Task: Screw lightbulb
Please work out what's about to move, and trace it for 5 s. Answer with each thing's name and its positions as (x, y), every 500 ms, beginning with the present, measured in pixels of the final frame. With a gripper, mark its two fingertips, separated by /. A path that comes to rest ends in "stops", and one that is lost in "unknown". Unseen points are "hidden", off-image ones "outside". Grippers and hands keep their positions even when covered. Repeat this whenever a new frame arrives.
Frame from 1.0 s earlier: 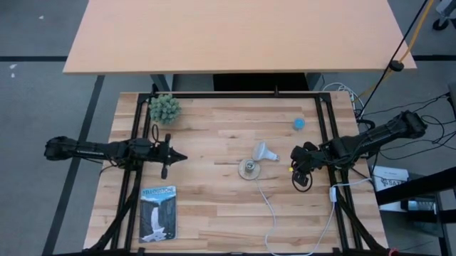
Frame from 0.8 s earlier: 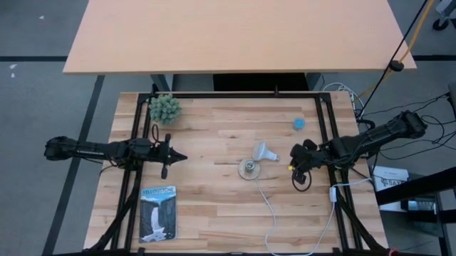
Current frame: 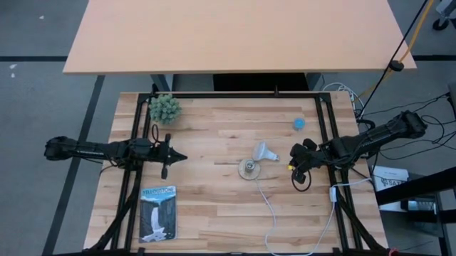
robot's right gripper: (289, 164)/(290, 163) (286, 159)/(286, 157) (283, 162)/(283, 161) (288, 150)/(288, 149) (289, 158)/(289, 156) stops

